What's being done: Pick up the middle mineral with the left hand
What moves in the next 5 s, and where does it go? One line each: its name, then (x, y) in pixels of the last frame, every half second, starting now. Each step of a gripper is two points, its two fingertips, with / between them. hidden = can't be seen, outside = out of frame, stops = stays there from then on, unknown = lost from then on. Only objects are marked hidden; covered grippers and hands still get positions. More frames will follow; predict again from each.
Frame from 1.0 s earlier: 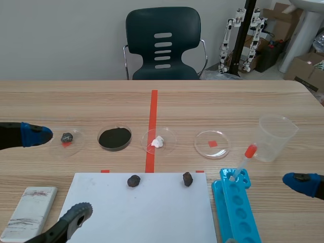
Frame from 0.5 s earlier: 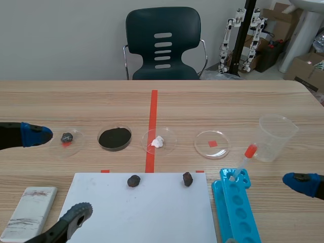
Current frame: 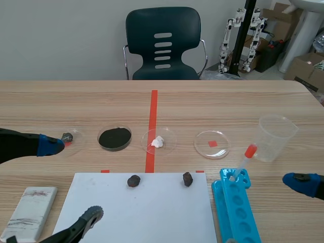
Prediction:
robot's left gripper: (60, 150)/(93, 204) (99, 160)/(139, 191) (97, 173)/(142, 177) (107, 165)/(149, 165) (109, 170)/(150, 170) (114, 174)/(155, 177) (119, 178)/(151, 180) (119, 180)/(147, 182) (125, 179)/(141, 180) (130, 179)/(137, 179) (124, 163)/(131, 164)

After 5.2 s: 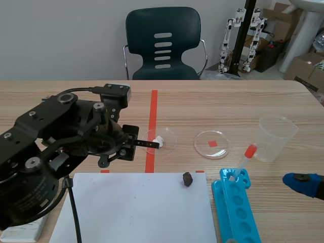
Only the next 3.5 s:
dark brown mineral rock: hidden (106, 133) (79, 144) (44, 154) stops
robot's left gripper: (120, 143)/(127, 144) (102, 131)/(108, 133) (76, 142)/(83, 146) (42, 152)/(49, 157) stops

